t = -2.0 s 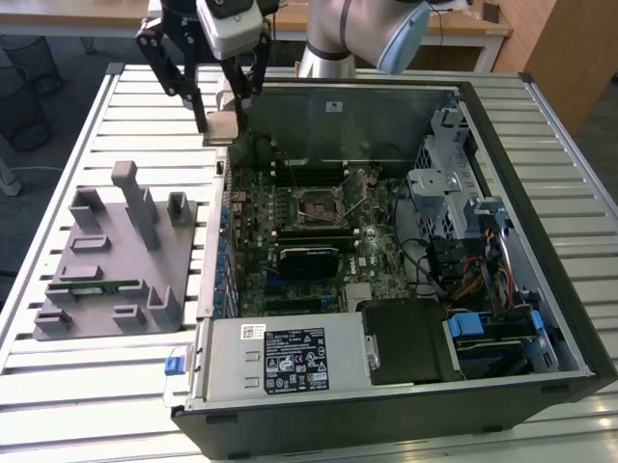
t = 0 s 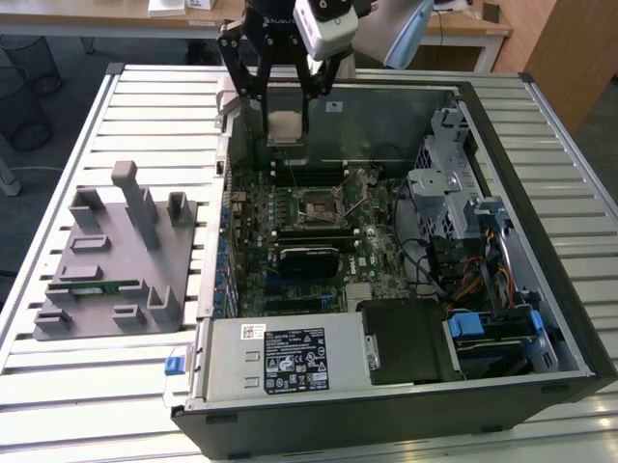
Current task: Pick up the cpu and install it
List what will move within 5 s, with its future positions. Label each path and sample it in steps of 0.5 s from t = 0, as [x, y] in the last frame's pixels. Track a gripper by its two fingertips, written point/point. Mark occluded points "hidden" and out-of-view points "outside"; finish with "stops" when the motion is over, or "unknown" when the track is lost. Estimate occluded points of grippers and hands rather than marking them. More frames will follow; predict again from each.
square silver CPU: [285, 128] [293, 126] [302, 123] [309, 122] [315, 122] [320, 123] stops
black two-finger gripper: [266, 132]/[305, 131] [274, 130]/[314, 129] [283, 127]/[322, 126] [290, 125]/[329, 125] [296, 125]/[335, 126] [300, 125]/[339, 127] [301, 125]/[340, 127] [302, 125]/[340, 128] [302, 125]/[341, 129] stops

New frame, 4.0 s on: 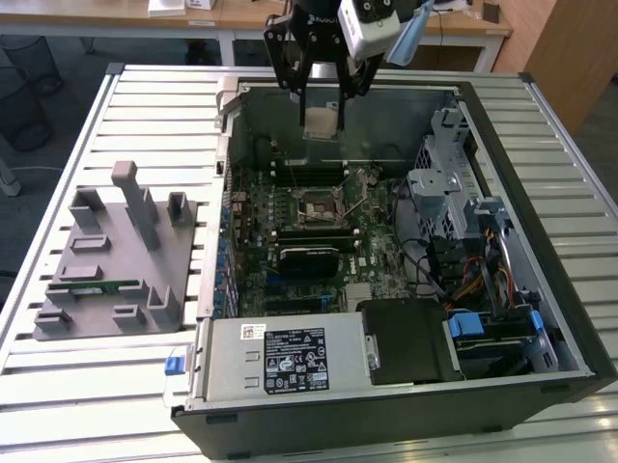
black two-finger gripper: [302, 125]/[341, 129] [303, 125]/[340, 131] [303, 125]/[340, 133] [304, 125]/[339, 135] [304, 124]/[339, 138] [305, 124]/[338, 139] [306, 124]/[337, 141] [308, 124]/[336, 143] stops

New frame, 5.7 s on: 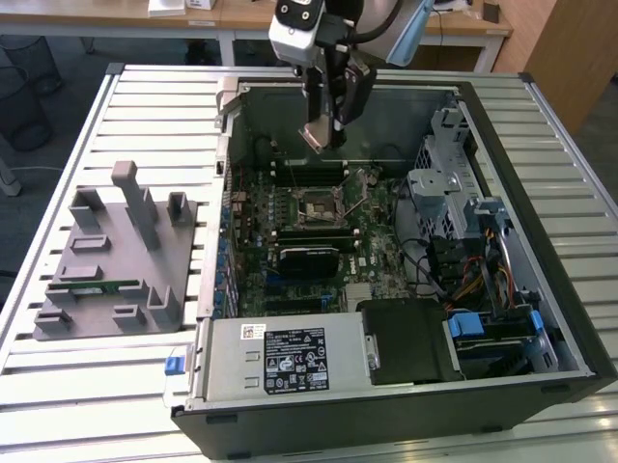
square silver CPU: [323, 134] [322, 135] [322, 137] [322, 138] [322, 140] [322, 141] [322, 143] [320, 141] [320, 143] [320, 146] [320, 148]
black two-finger gripper: [312, 123]/[333, 149] [313, 124]/[332, 150] [315, 125]/[332, 151] [316, 126]/[331, 153] [318, 126]/[330, 154] [319, 127]/[329, 156] [322, 128]/[327, 157] [322, 127]/[325, 156] [322, 129]/[324, 157] [322, 132]/[324, 160] [322, 135]/[324, 162]

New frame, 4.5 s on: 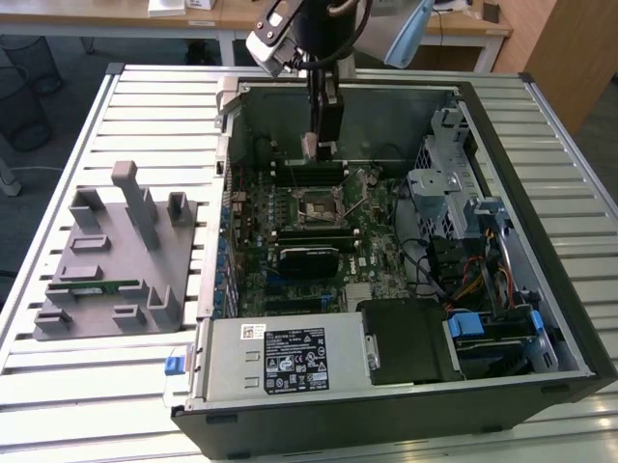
square silver CPU: [320, 146] [320, 148] [320, 150] [320, 152] [321, 157] [321, 163] [322, 168] [322, 172] [322, 177] [322, 181] [321, 184]
black two-finger gripper: [322, 132]/[324, 160] [322, 135]/[324, 162] [322, 137]/[324, 164] [322, 140]/[324, 166] [323, 145]/[324, 171] [323, 150]/[325, 176] [323, 156]/[325, 180] [323, 161]/[325, 185] [323, 166]/[325, 190] [323, 172]/[325, 195] [323, 175]/[325, 198]

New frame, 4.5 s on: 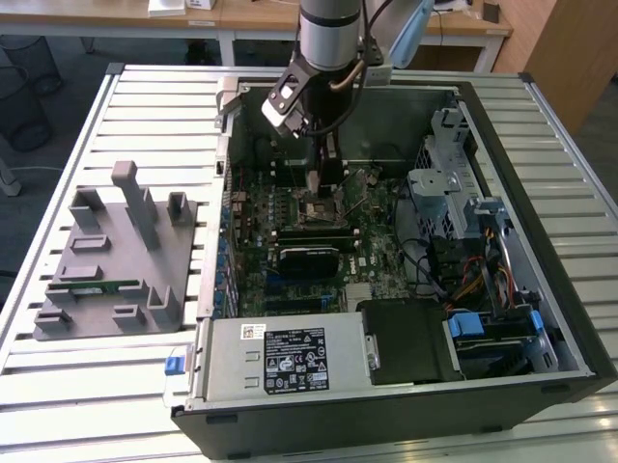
square silver CPU: [322, 181] [321, 184] [321, 187] [321, 190] [321, 191] [320, 193] [320, 195] [319, 196] [319, 198] stops
black two-finger gripper: [323, 172]/[325, 195] [323, 175]/[325, 198] [323, 178]/[325, 201] [323, 181]/[324, 203] [323, 182]/[323, 205] [322, 185]/[323, 206] [321, 187]/[323, 208] [321, 189]/[323, 210] [321, 191]/[322, 211] stops

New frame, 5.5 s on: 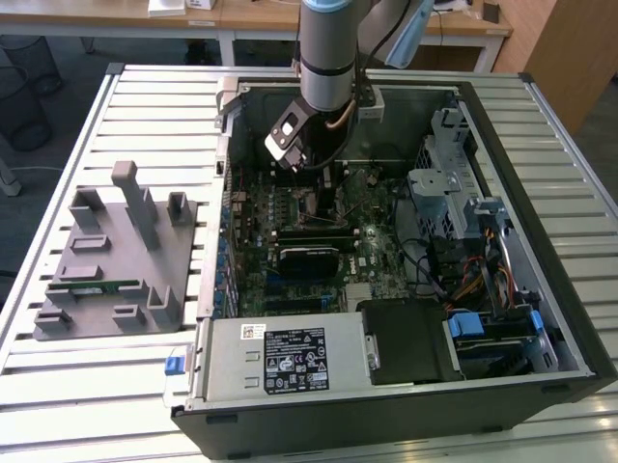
black two-finger gripper: [321, 197]/[322, 217] [321, 197]/[322, 218] [321, 197]/[322, 219] [321, 197]/[322, 219] [321, 196]/[322, 220] [321, 195]/[322, 220] [321, 191]/[322, 215] [321, 186]/[322, 211] [321, 182]/[322, 206] [321, 179]/[323, 202] [322, 176]/[323, 199]

